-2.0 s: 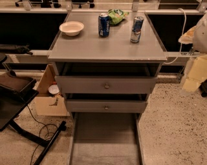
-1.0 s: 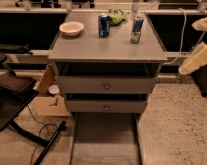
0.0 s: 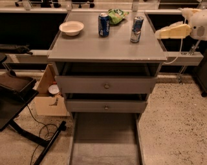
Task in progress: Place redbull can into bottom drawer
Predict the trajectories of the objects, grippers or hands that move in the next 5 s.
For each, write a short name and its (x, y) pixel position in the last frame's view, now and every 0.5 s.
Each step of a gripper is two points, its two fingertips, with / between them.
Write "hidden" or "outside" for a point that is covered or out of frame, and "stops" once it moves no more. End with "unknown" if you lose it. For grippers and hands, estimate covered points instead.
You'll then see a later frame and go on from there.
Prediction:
blue and silver Red Bull can: (137, 29) (137, 29) (137, 29) (137, 29) (137, 29) (137, 29) (137, 29) (137, 29) (136, 29) (136, 28) (135, 24)
white gripper with yellow fingers: (156, 34)/(180, 10) (150, 33)/(174, 11) (141, 28)/(165, 8) (130, 21)/(154, 4) (124, 21)/(145, 5) (121, 22)/(141, 8) (120, 24)/(139, 13) (123, 30)/(139, 18) (125, 29)/(133, 23) (125, 27)/(131, 22) (125, 23)/(131, 17)

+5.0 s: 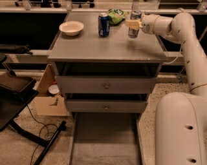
blue and silver Red Bull can: (135, 24) (143, 18) (158, 18) (174, 32) (182, 48) (184, 59) (178, 61) (166, 79) (150, 102) (143, 111) (136, 119)
white gripper with yellow fingers: (125, 23)/(131, 17) (133, 16)/(139, 10) (146, 18)/(152, 9) (161, 33)/(165, 24) (168, 49)/(172, 40) (170, 60)/(173, 51) (165, 63)/(168, 53) (153, 82)/(156, 72) (139, 104)/(142, 95) (133, 112)/(136, 104) (127, 120)/(131, 112)

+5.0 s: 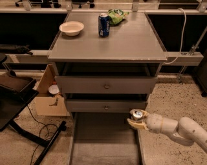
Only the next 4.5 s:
blue and silver Red Bull can: (136, 119) (128, 125) (121, 132) (115, 138) (116, 141) (117, 143) (117, 143) (117, 144) stops
white gripper with yellow fingers: (127, 120)/(131, 112) (121, 127)/(123, 119) (114, 134)/(116, 126) (109, 140)/(111, 132) (110, 143)/(111, 135) (111, 145)/(112, 137) (111, 145)/(112, 137) (112, 153)/(116, 132) (113, 154)/(117, 128) (114, 153)/(117, 125)

